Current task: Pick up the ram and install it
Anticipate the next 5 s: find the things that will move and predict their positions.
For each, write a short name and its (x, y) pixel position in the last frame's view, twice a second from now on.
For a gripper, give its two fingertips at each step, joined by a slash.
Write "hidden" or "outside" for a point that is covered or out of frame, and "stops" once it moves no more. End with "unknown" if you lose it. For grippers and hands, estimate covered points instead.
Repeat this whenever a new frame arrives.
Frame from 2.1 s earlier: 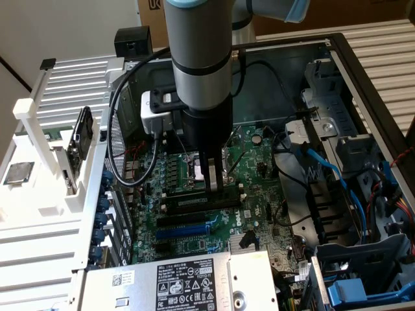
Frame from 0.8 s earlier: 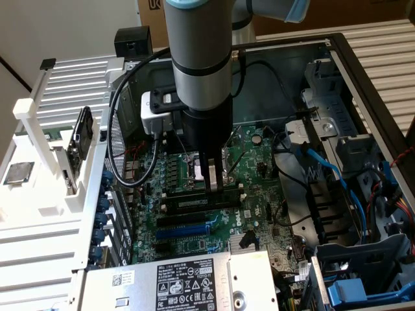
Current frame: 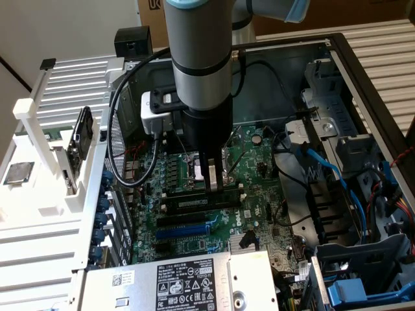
black robot gripper: (213, 198)/(213, 194) (213, 193)/(212, 190) (213, 188)/(212, 185) (212, 186)/(212, 183) (212, 185)/(211, 182) (212, 185)/(211, 182) (211, 185)/(210, 182) (210, 186)/(209, 182) (208, 186)/(208, 183) (206, 187)/(206, 184) (205, 187)/(205, 184)

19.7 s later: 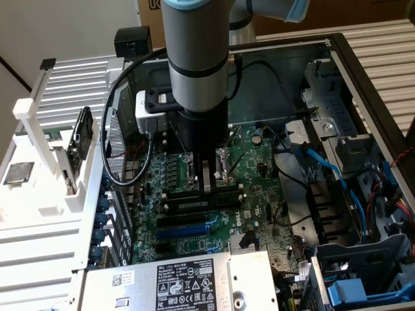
black robot gripper: (206, 200)/(206, 196) (206, 200)/(206, 196) (206, 198)/(205, 194) (206, 193)/(205, 190) (206, 191)/(205, 188) (206, 190)/(205, 187) (206, 190)/(205, 187) (206, 190)/(205, 187) (206, 190)/(206, 187) stops

